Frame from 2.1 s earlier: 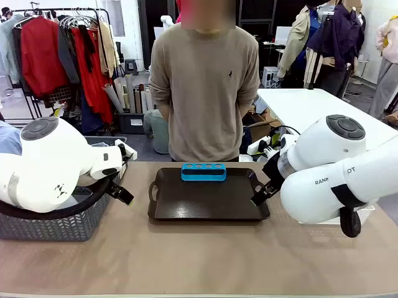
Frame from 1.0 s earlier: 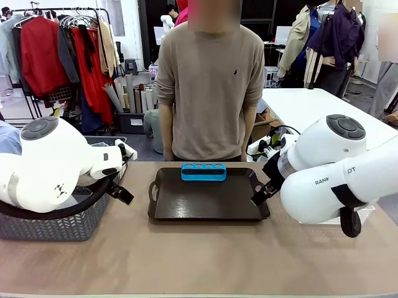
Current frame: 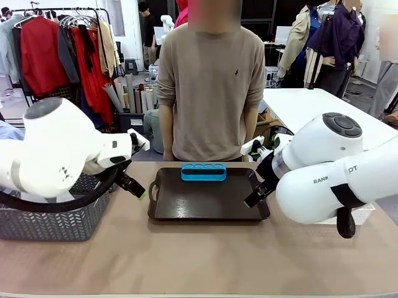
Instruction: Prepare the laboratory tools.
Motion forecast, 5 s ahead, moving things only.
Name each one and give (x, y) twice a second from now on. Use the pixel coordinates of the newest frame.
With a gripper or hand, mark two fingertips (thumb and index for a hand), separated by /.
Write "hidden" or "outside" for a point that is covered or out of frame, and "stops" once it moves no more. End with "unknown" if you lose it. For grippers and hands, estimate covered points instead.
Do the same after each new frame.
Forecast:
hand on the right: (241, 165)/(244, 173) outside outside outside outside outside outside (243, 166)/(246, 173) (243, 166)/(246, 173) (258, 166)/(263, 172) (282, 165)/(290, 171)
robot's left gripper: (142, 197)/(123, 184) (138, 171)/(123, 159) (132, 144)/(124, 133) (132, 150)/(124, 138) (113, 129)/(110, 118) (101, 99)/(95, 87) (95, 93)/(90, 82) stops
robot's right gripper: (267, 190)/(248, 205) (270, 168)/(252, 181) (293, 141)/(278, 149) (290, 141)/(274, 150) (287, 111)/(275, 122) (302, 80)/(293, 86) (313, 75)/(303, 80) (310, 74)/(301, 80) (313, 64)/(303, 70) (313, 67)/(302, 73) (313, 67)/(302, 73)

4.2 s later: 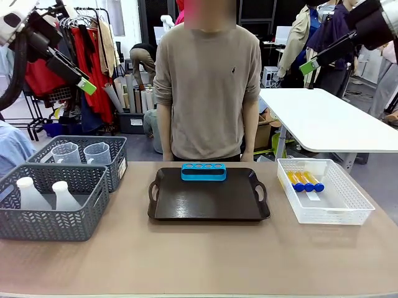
yellow test tube with blue cap: (313, 181) (313, 181) (313, 181) (314, 181) (317, 181) (294, 152) (240, 101) (212, 39) hidden hidden hidden
hand on the right: (243, 166)/(246, 173) (267, 166)/(274, 172) (292, 165)/(301, 171) (312, 167)/(324, 171) (315, 175)/(326, 181) (291, 145)/(302, 151) (242, 93)/(243, 88) (217, 28)/(213, 25) outside outside outside
robot's left gripper: (93, 92)/(88, 81) (93, 92)/(88, 81) (93, 92)/(88, 81) (93, 92)/(88, 81) (93, 92)/(88, 81) (92, 92)/(87, 81) (76, 105)/(64, 92) (84, 127)/(68, 117) (86, 126)/(69, 117) (87, 137)/(65, 128) (90, 149)/(68, 143)

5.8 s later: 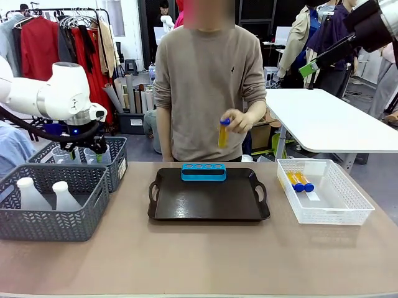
yellow test tube with blue cap: (223, 133) (221, 157) (220, 163) stops
yellow test tube with blue cap: (304, 182) (304, 182) (304, 182) (304, 182) (304, 182) (305, 182) (298, 170) (254, 118) (217, 54) (205, 2) hidden
clear plastic measuring cup: (98, 158) (98, 158) (96, 157) (94, 150) (91, 129) (89, 94) (91, 71) (82, 55) (81, 51) (81, 51) (87, 47)
hand on the left: (172, 168)/(169, 175) (172, 168)/(169, 175) (167, 168)/(164, 175) (164, 168)/(160, 175) (165, 168)/(162, 175) (172, 168)/(169, 175) stops
hand on the right: (228, 127)/(223, 119) (225, 149)/(221, 144) (233, 148)/(235, 148) (245, 144)/(253, 146) (265, 151)/(275, 152) (301, 179)/(311, 182) (297, 169)/(305, 173) (257, 114)/(257, 107) (220, 45)/(222, 36) (211, 0)/(209, 0) outside
robot's left gripper: (98, 160)/(75, 158) (102, 169)/(81, 167) (97, 168)/(87, 167) (90, 162)/(86, 162) (86, 141)/(82, 141) (75, 101)/(72, 99) (74, 72)/(71, 70) (58, 51)/(56, 50) (57, 47)/(55, 46) (56, 48)/(55, 47) (61, 44)/(60, 43)

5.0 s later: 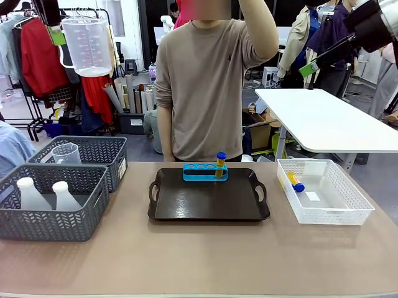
yellow test tube with blue cap: hidden (205, 9) (207, 92) (209, 143) (211, 160) (211, 165) stops
yellow test tube with blue cap: (295, 182) (295, 182) (295, 182) (295, 182) (295, 182) (295, 182) (295, 182) (295, 182) (296, 181) (297, 180) (293, 156)
clear plastic measuring cup: (87, 47) (123, 74) (126, 84) (127, 85) (161, 109) (198, 139) (213, 155) (219, 162) (231, 177) (234, 186) (234, 186)
hand on the right: outside (211, 0)/(206, 0) (211, 82)/(207, 75) (212, 134)/(206, 131) (216, 148)/(209, 145) (232, 150)/(234, 150) (259, 156)/(269, 158) (289, 164)/(299, 166) (294, 179)/(304, 184) (295, 180)/(305, 184) (289, 152)/(300, 153)
robot's left gripper: (61, 44)/(60, 43) (99, 71)/(98, 70) (107, 82)/(106, 80) (100, 80)/(99, 79) (142, 106)/(140, 105) (181, 139)/(180, 137) (199, 160)/(199, 158) (201, 161)/(201, 159) (216, 178)/(215, 175) (218, 185)/(217, 182) (216, 186)/(215, 176)

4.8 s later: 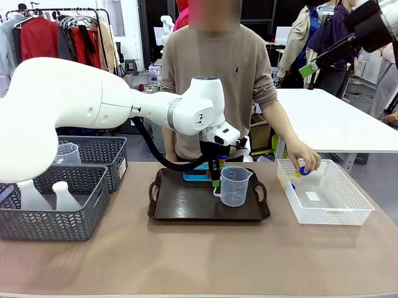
yellow test tube with blue cap: (302, 172) (279, 132) (228, 79) (218, 27) hidden hidden hidden (207, 42) (203, 103) (201, 147) (201, 165)
hand on the right: (297, 170)/(307, 171) (276, 125)/(289, 126) (231, 71)/(228, 61) (222, 20)/(219, 18) outside outside outside (212, 31)/(210, 22) (207, 94)/(202, 88) (205, 138)/(198, 134) (204, 153)/(197, 152)
robot's left gripper: (217, 186)/(216, 178) (214, 180)/(213, 165) (198, 159)/(194, 143) (169, 135)/(161, 119) (138, 125)/(119, 111) (135, 125)/(116, 111) (119, 116)/(96, 103) (87, 124)/(58, 119) (78, 147)/(47, 145) (78, 172)/(47, 172) (76, 179)/(45, 180)

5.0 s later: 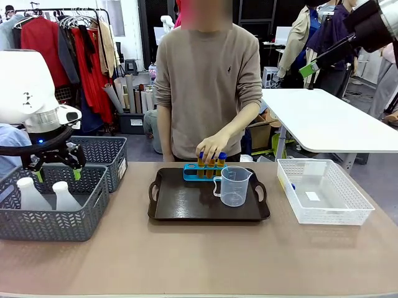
yellow test tube with blue cap: (287, 183) (287, 183) (287, 183) (287, 183) (287, 183) (293, 177) (251, 113) (215, 43) hidden hidden (195, 52)
white conical flask: (67, 204) (67, 204) (67, 204) (66, 204) (65, 204) (63, 178) (71, 130) (81, 89) (101, 71) (109, 70) (135, 104)
hand on the left: (172, 168)/(169, 175) (166, 168)/(163, 175) (163, 168)/(160, 175) (169, 168)/(166, 175) (174, 168)/(171, 175) (175, 168)/(172, 175) (176, 168)/(173, 175) (176, 168)/(173, 175) (174, 168)/(171, 175) stops
hand on the right: (204, 153)/(197, 152) (228, 151)/(230, 153) (242, 148)/(250, 152) (267, 159)/(274, 164) (288, 177)/(297, 183) (293, 174)/(301, 179) (254, 107)/(255, 101) (218, 32)/(215, 21) outside outside (199, 39)/(195, 29)
robot's left gripper: (76, 179)/(45, 180) (77, 185)/(46, 184) (73, 191)/(44, 191) (70, 194)/(50, 194) (67, 195)/(54, 195) (65, 173)/(52, 173) (70, 117)/(56, 117) (81, 74)/(67, 73) (97, 49)/(84, 48) (110, 56)/(98, 55) (133, 90)/(122, 88)

